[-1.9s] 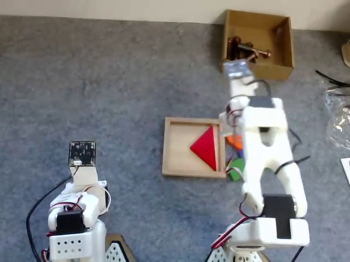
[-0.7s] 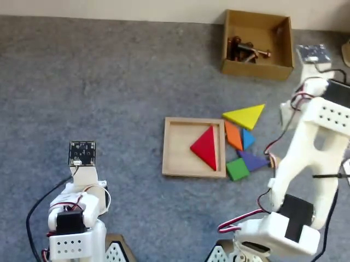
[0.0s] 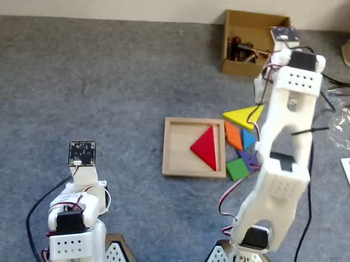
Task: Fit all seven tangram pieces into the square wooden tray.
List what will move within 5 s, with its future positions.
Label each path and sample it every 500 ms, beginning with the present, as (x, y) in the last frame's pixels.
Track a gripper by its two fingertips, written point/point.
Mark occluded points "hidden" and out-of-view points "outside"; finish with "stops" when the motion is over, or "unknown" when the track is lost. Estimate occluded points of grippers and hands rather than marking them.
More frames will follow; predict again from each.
yellow large triangle: (246, 116) (246, 116) (246, 116) (246, 116) (246, 116) (247, 117) (250, 120) (254, 124) stops
right gripper: (266, 105)/(273, 106) (245, 104)/(252, 103) (240, 111)/(246, 108) (240, 110)/(247, 108) (243, 110)/(250, 108) (247, 112)/(253, 110) (256, 115)/(262, 114) (276, 119)/(283, 120) (277, 119)/(283, 119) (263, 112)/(270, 112) (262, 115)/(269, 114)

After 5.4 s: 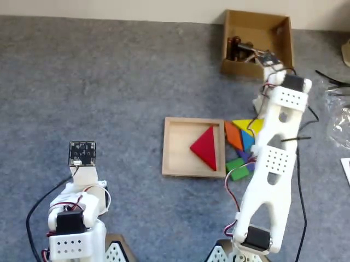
yellow large triangle: (255, 126) (259, 129) (259, 129) (259, 129) (259, 129) (259, 129) (259, 129) (259, 129) (259, 131) (259, 134) (259, 142)
right gripper: (263, 119)/(270, 118) (284, 126)/(291, 128) (287, 127)/(293, 129) (286, 126)/(295, 128) (281, 122)/(293, 125) (268, 117)/(286, 122) (267, 117)/(287, 122) (268, 119)/(289, 124) (270, 122)/(292, 127) (272, 129)/(293, 132) (271, 137)/(292, 138)

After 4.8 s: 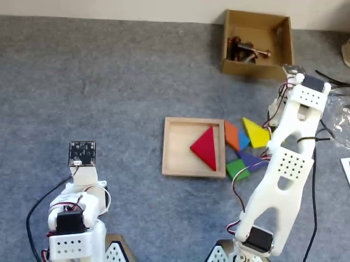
yellow large triangle: (259, 135) (258, 151) (254, 153) (252, 159) (252, 159) (254, 160) (256, 161) (259, 161) (265, 161) (269, 161) (273, 160)
blue small triangle: (243, 140) (240, 145) (237, 147) (236, 150) (236, 150) hidden hidden hidden (236, 150) stops
purple medium triangle: (252, 162) (252, 169) (252, 172) (248, 179) (248, 179) hidden hidden (250, 180) stops
green square: (238, 170) (236, 176) (237, 181) (231, 185) stops
right gripper: (271, 130)/(293, 133) (270, 147)/(291, 146) (267, 150)/(290, 148) (263, 159)/(286, 153) (256, 163)/(279, 153) (244, 167)/(266, 156) (231, 172)/(254, 158) (234, 172)/(256, 158) (243, 165)/(265, 154) (248, 164)/(271, 155) (253, 163)/(277, 155)

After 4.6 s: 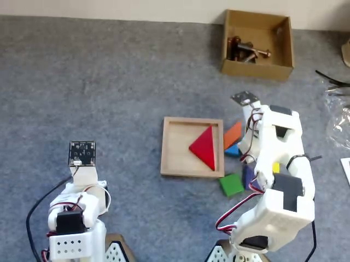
yellow large triangle: (269, 160) (274, 160) (281, 159) (288, 157) (291, 155) (293, 153) (294, 150) (294, 148) stops
right gripper: (248, 164)/(272, 155) (254, 163)/(278, 155) (262, 161)/(287, 156) (269, 156)/(295, 155) (270, 149)/(298, 152) (273, 146)/(301, 151) (273, 144)/(302, 149) (271, 141)/(301, 146) (273, 141)/(304, 146) (275, 142)/(306, 146) (275, 144)/(306, 145)

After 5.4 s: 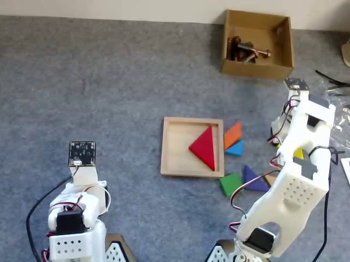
right gripper: (275, 145)/(306, 145) (274, 147)/(306, 147) (274, 147)/(305, 148) (274, 147)/(302, 150) (274, 147)/(301, 150) (273, 147)/(300, 151) (273, 146)/(300, 153) (279, 136)/(305, 141) (276, 128)/(302, 133) (276, 135)/(302, 140) (283, 136)/(308, 138)

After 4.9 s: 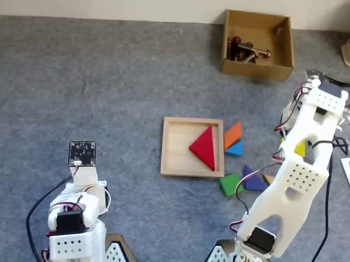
yellow large triangle: (296, 144) (296, 144) (296, 144) (296, 145) (295, 146) (295, 146) (294, 146) (294, 146) (289, 146) (285, 146) (285, 146)
right gripper: (283, 135)/(308, 138) (283, 138)/(308, 136) (282, 139)/(307, 137) (278, 142)/(307, 141) (277, 142)/(307, 143) (278, 142)/(306, 144) (279, 142)/(305, 144) (279, 143)/(305, 145) (281, 136)/(299, 138) (283, 131)/(297, 133) (284, 130)/(299, 132)

